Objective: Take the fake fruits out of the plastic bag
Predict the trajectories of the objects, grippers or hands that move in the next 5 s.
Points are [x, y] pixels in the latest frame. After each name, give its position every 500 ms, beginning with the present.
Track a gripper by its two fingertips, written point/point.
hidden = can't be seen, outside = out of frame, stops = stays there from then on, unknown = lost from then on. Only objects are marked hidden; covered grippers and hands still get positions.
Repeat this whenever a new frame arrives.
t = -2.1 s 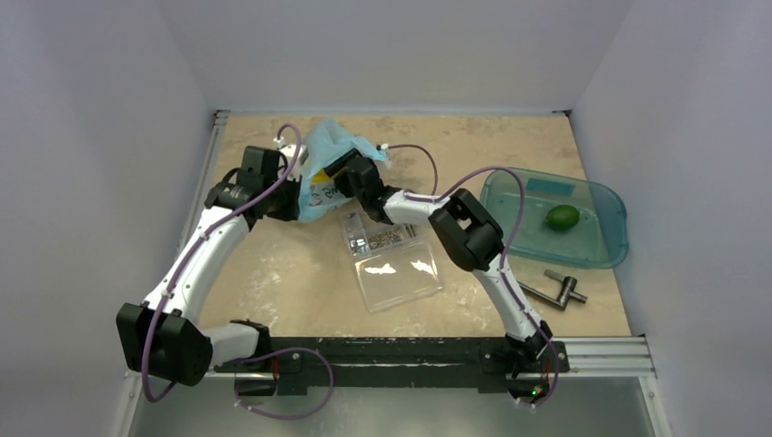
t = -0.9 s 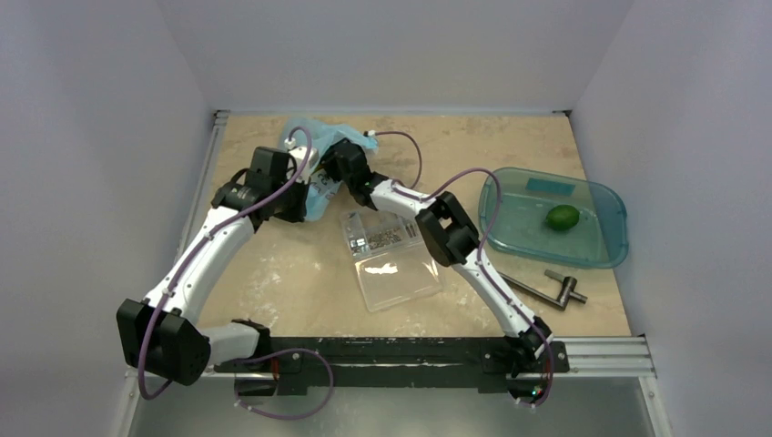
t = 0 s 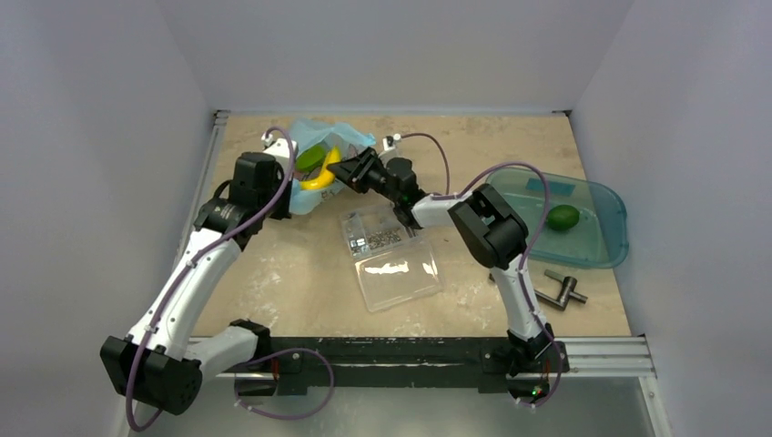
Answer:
yellow banana bunch: [323, 173] [336, 185] [353, 200] [421, 201] [495, 195] [538, 218] [545, 238] [546, 245] stops
robot's left gripper: [286, 202]/[286, 202] [293, 207]/[293, 207] [299, 209]/[299, 209] [305, 212]/[305, 212] [300, 209]/[300, 209] stops
robot's right gripper: [329, 167]/[332, 171] [348, 159]/[350, 162] [361, 190]/[362, 193] [420, 178]/[424, 180] [511, 181]/[515, 189] [562, 211]/[564, 220] [563, 225]/[565, 238] [560, 205]/[572, 237] [434, 173]/[459, 182] [324, 193]/[331, 193] [320, 183]/[323, 184]

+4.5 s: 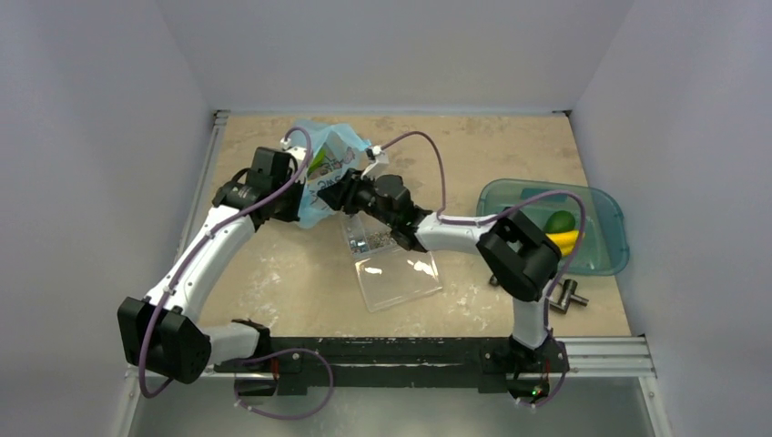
robot's left gripper: [296, 213]/[296, 213] [296, 214]/[296, 214] [296, 214]/[296, 214] [287, 220]/[287, 220] [289, 236]/[289, 236] [293, 235]/[293, 235] [294, 235]/[294, 235] [293, 232]/[293, 232] [294, 232]/[294, 232] stops
robot's right gripper: [320, 192]/[326, 192] [319, 182]/[322, 183] [308, 167]/[311, 169] [319, 186]/[328, 190] [312, 182]/[328, 191] [317, 178]/[325, 183] [315, 172]/[322, 177] [316, 171]/[323, 176] [317, 176]/[328, 185] [306, 160]/[319, 174] [310, 163]/[314, 168]

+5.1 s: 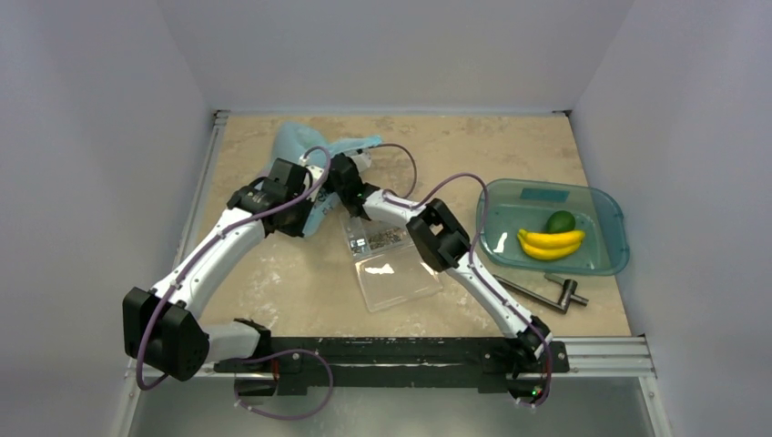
light blue plastic bag: [314, 169] [325, 170] [329, 171] [336, 175] [335, 179] [322, 184] [326, 183] [328, 183] [331, 183] stops
single yellow banana: hidden hidden [328, 185] [332, 188] [334, 187] [329, 187] [352, 172] [414, 159] [474, 164] [512, 202] [507, 219]
robot's left gripper: [298, 230]/[298, 230] [293, 226]/[293, 226] [288, 222]/[288, 222] [287, 221]/[287, 221] [287, 220]/[287, 220] [278, 216]/[278, 216] [277, 215]/[277, 215] [274, 214]/[274, 214] [277, 214]/[277, 214] [284, 217]/[284, 217] [288, 218]/[288, 218]
robot's right gripper: [311, 164]/[314, 168] [325, 166]/[329, 170] [332, 168]/[335, 171] [344, 170]/[348, 172] [341, 175]/[344, 178] [330, 184]/[335, 184] [352, 160]/[357, 160] [393, 138]/[398, 138] [496, 151]/[501, 155] [525, 201]/[530, 207] [539, 225]/[539, 225]

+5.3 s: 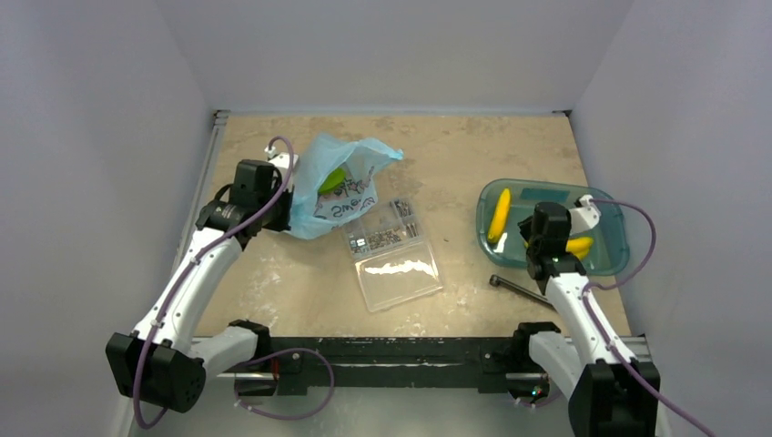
light blue plastic bag: [337, 185] [335, 187] [332, 188] [332, 188] [330, 187] [328, 181] stops
light green starfruit: [333, 180] [334, 181] [335, 182] hidden hidden [322, 180] hidden hidden [325, 173] [326, 177] [325, 200]
robot's right gripper: [529, 218]/[533, 224] [420, 188]/[440, 186] [335, 213]/[346, 206] [330, 196]/[337, 196] [321, 182]/[333, 187] [314, 174]/[331, 183] [311, 156]/[319, 162] [314, 157]/[321, 161] [316, 159]/[322, 162] [324, 175]/[330, 178] [332, 182]/[339, 181]

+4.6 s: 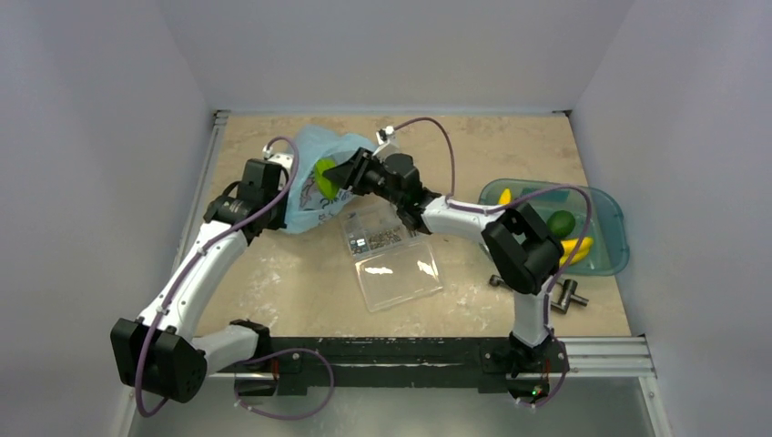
light green starfruit: [326, 177] [325, 206] [324, 234] [356, 219] [430, 202] [509, 201] [514, 221] stops
robot's right gripper: [325, 174]/[331, 175] [334, 190]/[341, 189] [321, 225]/[325, 224] [342, 250]/[344, 246] [423, 181]/[431, 182] [512, 195]/[519, 202] [514, 214]/[521, 222] [507, 209]/[524, 226] [495, 189]/[518, 204] [382, 183]/[408, 179] [319, 215]/[338, 203]

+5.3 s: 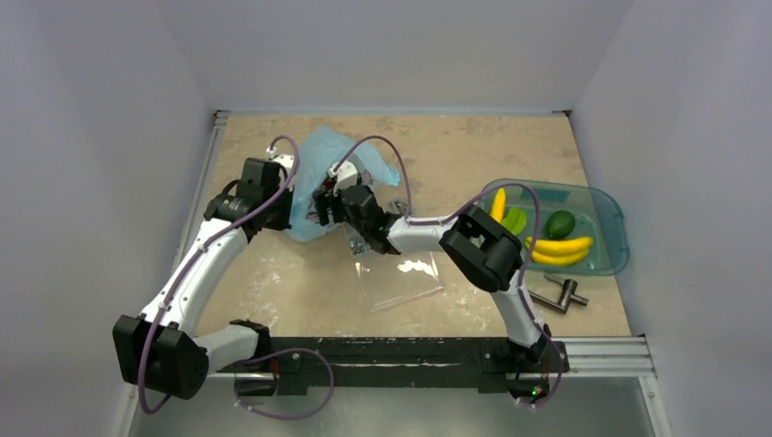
dark red round fruit: [334, 181] [331, 178] [327, 179] [326, 185] [327, 183] [326, 190] [321, 205] [346, 204] [406, 188] hidden hidden
robot's right gripper: [316, 204]/[339, 192] [308, 173]/[338, 165] [309, 160]/[340, 158] [322, 180]/[350, 178] [313, 181]/[334, 177] [309, 202]/[326, 198] [311, 220]/[328, 213] [318, 215]/[332, 203] [399, 187]/[419, 182] [478, 179]/[498, 192] [511, 205]/[528, 221]

